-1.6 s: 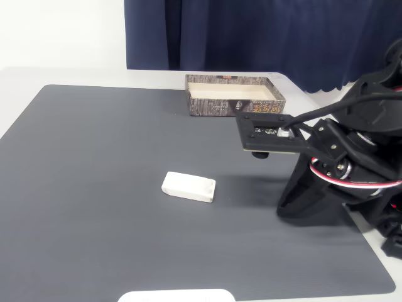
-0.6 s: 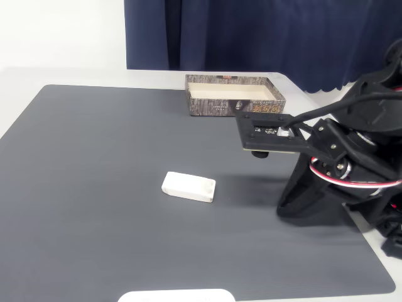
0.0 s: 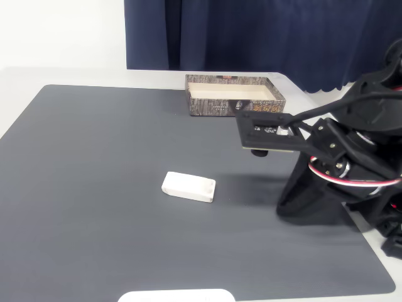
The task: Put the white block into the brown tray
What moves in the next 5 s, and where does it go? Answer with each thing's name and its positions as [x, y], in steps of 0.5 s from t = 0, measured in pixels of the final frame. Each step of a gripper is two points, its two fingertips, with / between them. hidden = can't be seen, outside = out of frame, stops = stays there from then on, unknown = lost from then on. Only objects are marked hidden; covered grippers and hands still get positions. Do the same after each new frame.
gripper: [295, 217]/[295, 217] [286, 218]/[286, 218] [251, 191]/[251, 191] [201, 176]/[201, 176] [187, 169]/[187, 169] [192, 170]/[193, 171] [190, 165]/[191, 186] [196, 163]/[194, 187] [194, 170]/[192, 196] [190, 176]/[190, 202] [189, 180]/[189, 200]

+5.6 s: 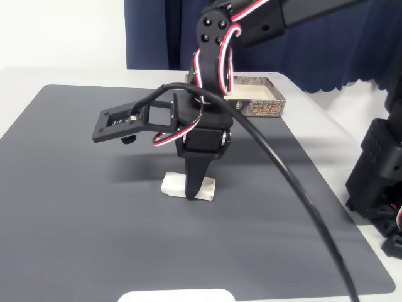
white block: [188, 186] [198, 143] [231, 86] [242, 68] [230, 70] [225, 76] [224, 84] [224, 93] [223, 94] stops
gripper: [189, 183]/[190, 195] [189, 146]/[189, 157] [233, 74]/[231, 81] [241, 65]/[238, 70] [222, 67]/[219, 73] [233, 72]/[236, 78] [231, 77]/[235, 83] [223, 89]/[226, 95] [223, 89]/[227, 98] [217, 82]/[221, 98] [221, 64]/[221, 64]

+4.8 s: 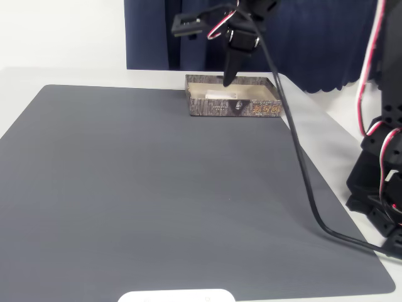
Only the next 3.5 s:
gripper: [226, 80]/[226, 85] [209, 75]/[209, 75] [246, 168]/[246, 168] [259, 208]/[259, 208] [278, 213]/[278, 213] [287, 215]/[288, 217] stops

